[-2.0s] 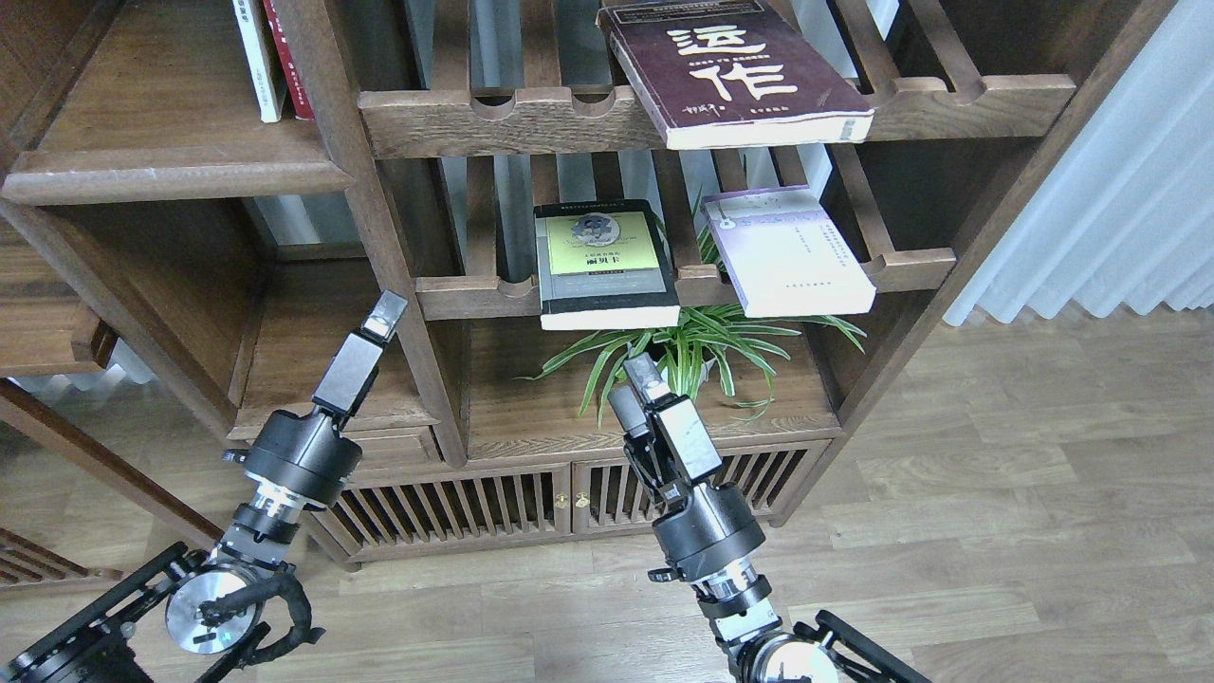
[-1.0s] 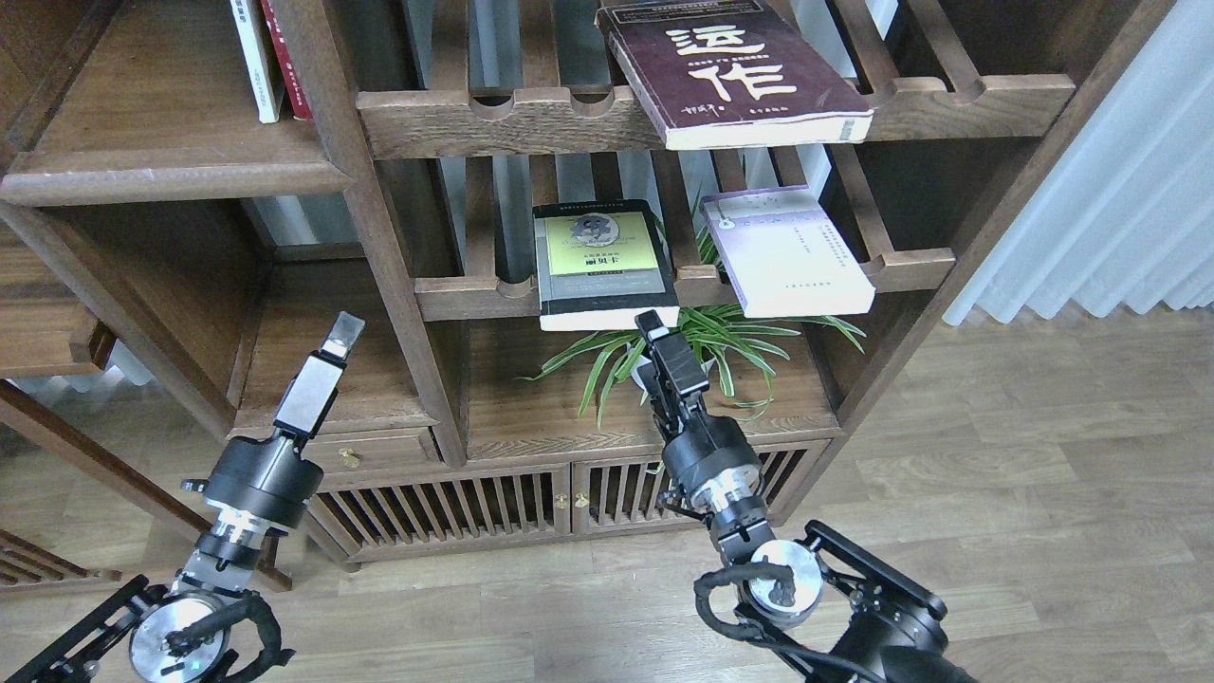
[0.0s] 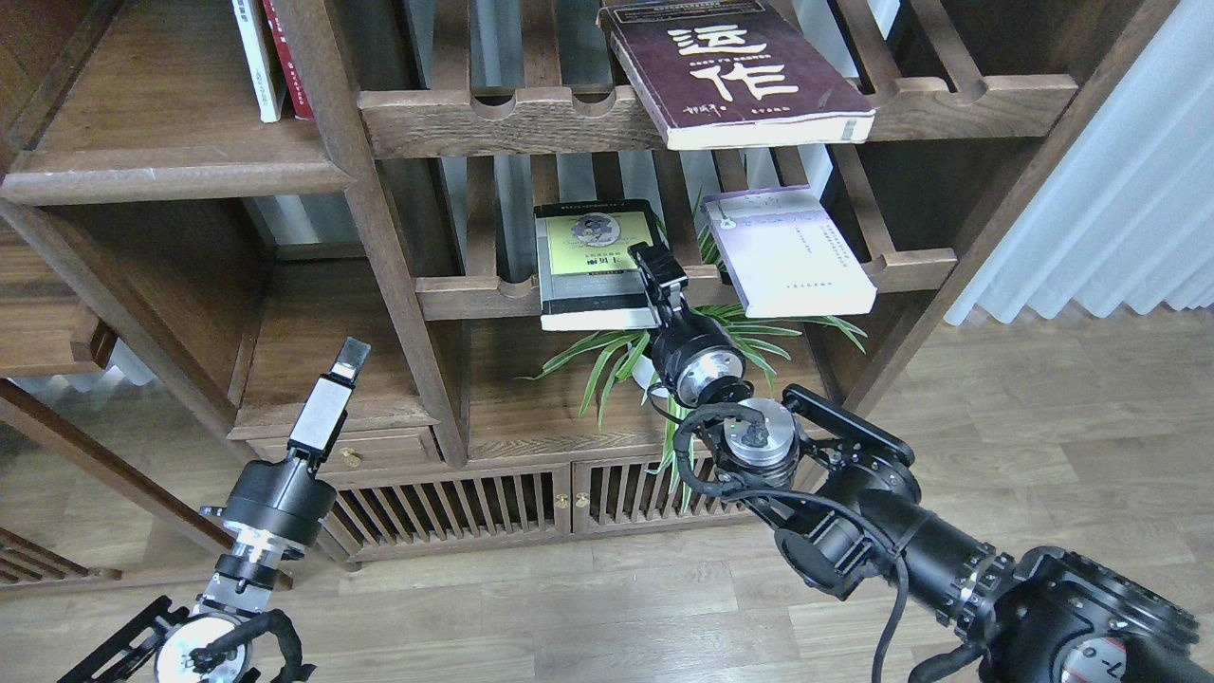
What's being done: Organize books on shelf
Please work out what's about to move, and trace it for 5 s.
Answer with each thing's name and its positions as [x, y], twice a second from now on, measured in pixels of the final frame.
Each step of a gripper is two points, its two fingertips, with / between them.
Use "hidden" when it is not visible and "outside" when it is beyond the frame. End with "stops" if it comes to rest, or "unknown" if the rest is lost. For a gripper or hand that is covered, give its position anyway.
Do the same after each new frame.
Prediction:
green and black book: [603, 264] [603, 264] [603, 264] [603, 264] [596, 261] [557, 248] [572, 252] [578, 304] [526, 362] [531, 385] [509, 415]
robot's left gripper: [317, 336]/[405, 376] [316, 339]/[404, 378] [314, 340]/[401, 379] [310, 343]/[398, 381] [306, 344]/[393, 382] [304, 332]/[391, 365] [307, 317]/[395, 348] [316, 328]/[401, 369] [375, 342]/[454, 390] [427, 357]/[498, 413] [478, 402]/[536, 466]
robot's right gripper: [680, 278]/[612, 304] [677, 286]/[614, 313] [666, 291]/[611, 314] [659, 289]/[623, 304] [648, 280]/[645, 281] [604, 256]/[600, 257] [646, 276]/[642, 277] [642, 341]/[637, 344] [590, 372]/[582, 377] [585, 401]/[576, 409] [570, 421]/[561, 428]

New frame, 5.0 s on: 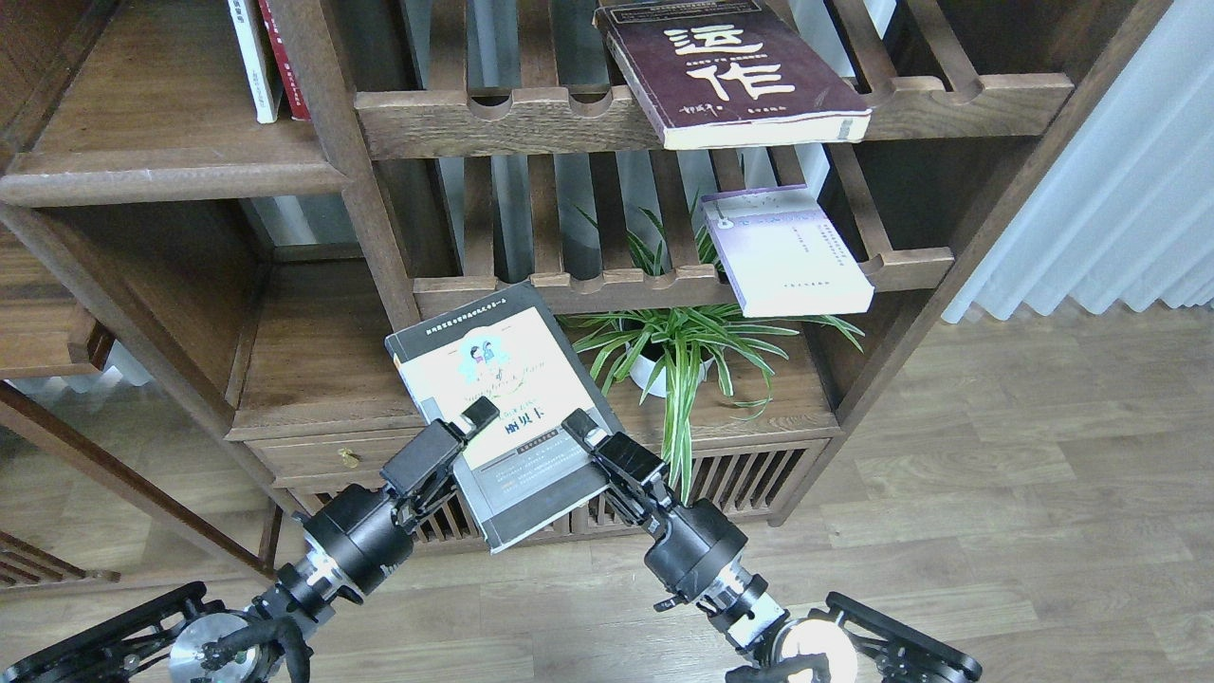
green and black book: [508, 415] [499, 432] [492, 431] [493, 431] [498, 423] [493, 421] [480, 400] [454, 346] [395, 215] [246, 81] [88, 7]
robot's left gripper: [479, 402]/[536, 466] [477, 413]/[518, 463] [481, 408]/[516, 451] [494, 417]/[515, 442] [511, 415]/[516, 421] [504, 417]/[509, 423] [493, 400]/[495, 403] [470, 347]/[470, 347] [401, 195]/[401, 195] [293, 97]/[293, 97] outside
robot's right gripper: [570, 421]/[561, 428] [562, 429]/[553, 437] [558, 428]/[549, 436] [553, 426]/[544, 434] [557, 423]/[543, 435] [578, 398]/[507, 457] [679, 381]/[611, 418] [705, 380]/[637, 413] stops

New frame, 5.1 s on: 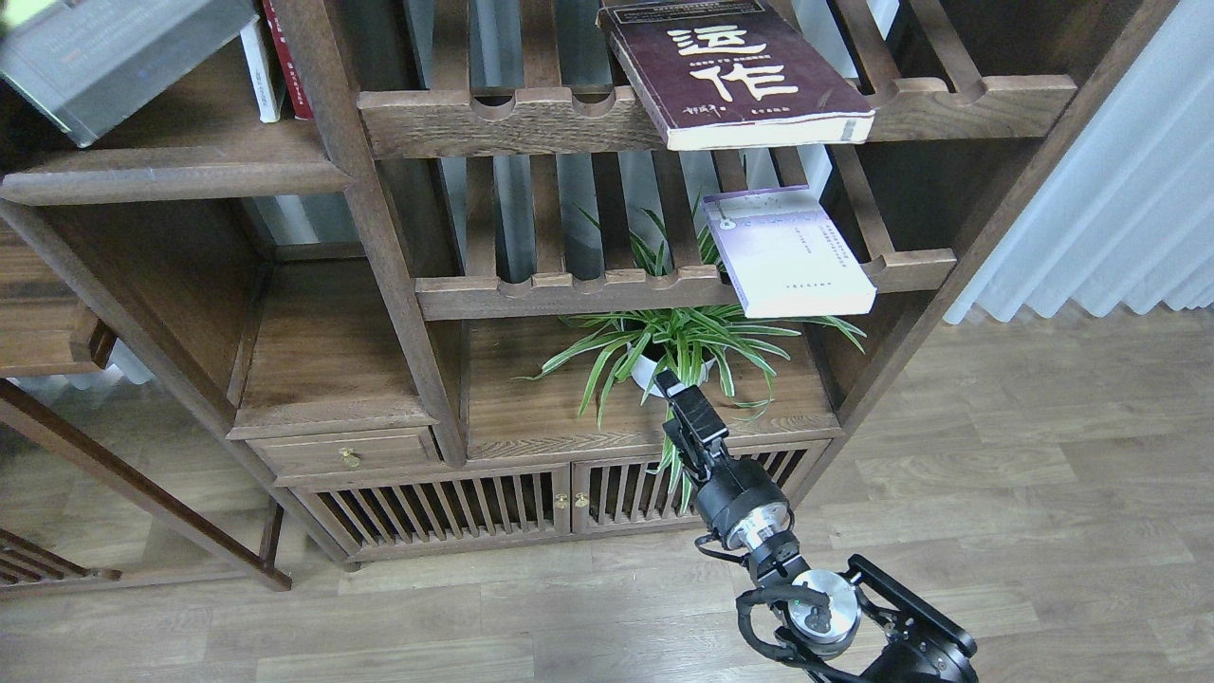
green and black book: [72, 0] [13, 0] [34, 0] [79, 0] [67, 19] [62, 14] [79, 1] [123, 0] [163, 5] [189, 29] [204, 35]
robot's right gripper: [700, 383]/[634, 419] [694, 380]/[629, 419] [690, 379]/[625, 419] [663, 372]/[599, 418] [645, 374]/[581, 422] [628, 390]/[565, 442] [625, 402]/[562, 454] stops

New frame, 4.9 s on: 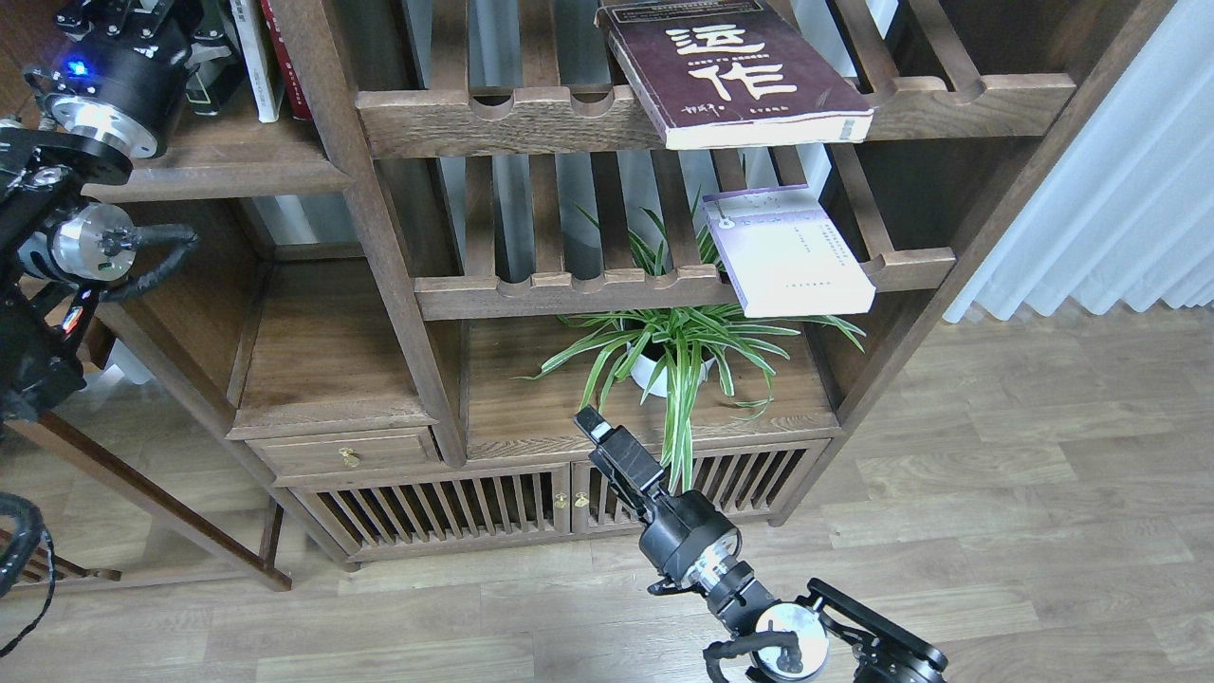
robot's left gripper: outside outside outside outside outside outside outside [454, 63]/[547, 135] [473, 243]/[548, 302] [464, 285]/[541, 342] [494, 310]/[566, 370]
robot's right gripper: [622, 404]/[559, 457] [623, 408]/[559, 461] [622, 411]/[558, 464] [628, 414]/[563, 465] [630, 395]/[562, 445] [636, 395]/[565, 443] [645, 399]/[576, 447] [691, 367]/[619, 405] [762, 331]/[688, 358] [826, 320]/[753, 334] [829, 290]/[755, 302]

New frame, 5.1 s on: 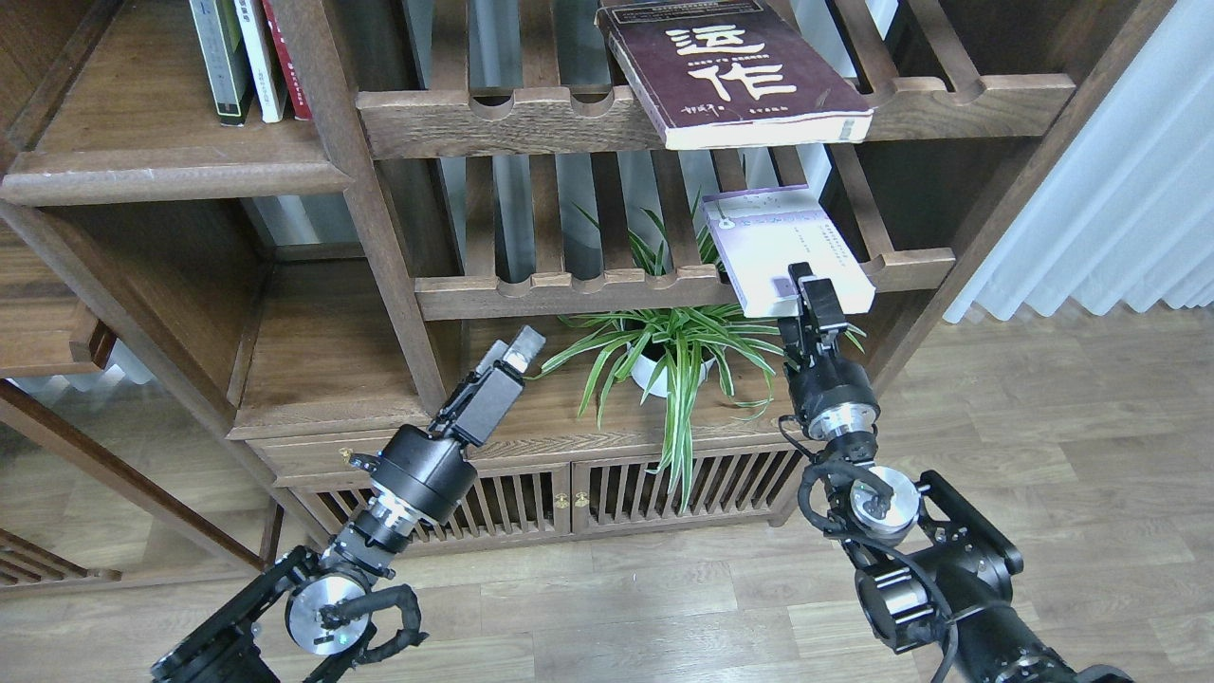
pale lavender book: [787, 250] [787, 250] [787, 250] [789, 247] [792, 239] [766, 283] [671, 355] [625, 382] [579, 409] [568, 408] [567, 406]
robot's left gripper: [497, 318]/[567, 379] [515, 326]/[581, 391] [522, 317]/[588, 383] [521, 317]/[588, 382] [499, 318]/[574, 372] [490, 348]/[559, 400] [485, 351]/[552, 407] [502, 365]/[566, 424] [523, 372]/[585, 431] [533, 381]/[588, 432] [566, 392]/[574, 399]
robot's right gripper: [827, 289]/[754, 301] [828, 275]/[761, 287] [828, 270]/[788, 275] [821, 265]/[806, 266] [824, 255]/[820, 255] [792, 312]/[788, 312] [694, 373]/[691, 374] [636, 378]/[633, 380] [619, 407]/[615, 409] stops

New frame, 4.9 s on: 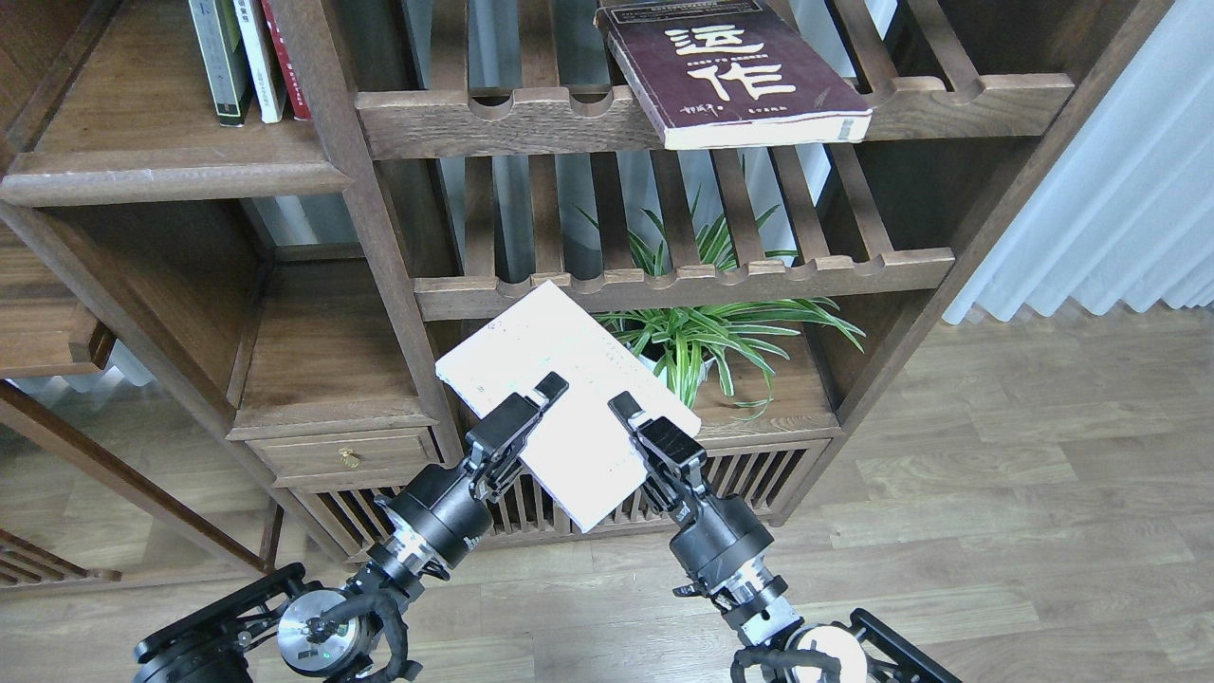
pale lavender book: [567, 406] [563, 406] [561, 409] [580, 401] [602, 394] [656, 341] [620, 279] [607, 98] [486, 13] hidden hidden
robot's left gripper: [564, 387]/[578, 399] [565, 396]/[569, 400] [562, 399]/[566, 402] [571, 396]/[571, 396] [613, 388]/[613, 388] [661, 335]/[661, 335] [632, 265]/[632, 265] [606, 32]/[606, 32] outside outside outside
robot's right gripper: [611, 402]/[607, 405] [616, 398]/[603, 406] [660, 369]/[593, 408] [803, 343]/[729, 360] [805, 348]/[731, 365] [805, 348]/[731, 365] [803, 341]/[729, 358] [799, 335]/[726, 354] [795, 319]/[722, 339] stops

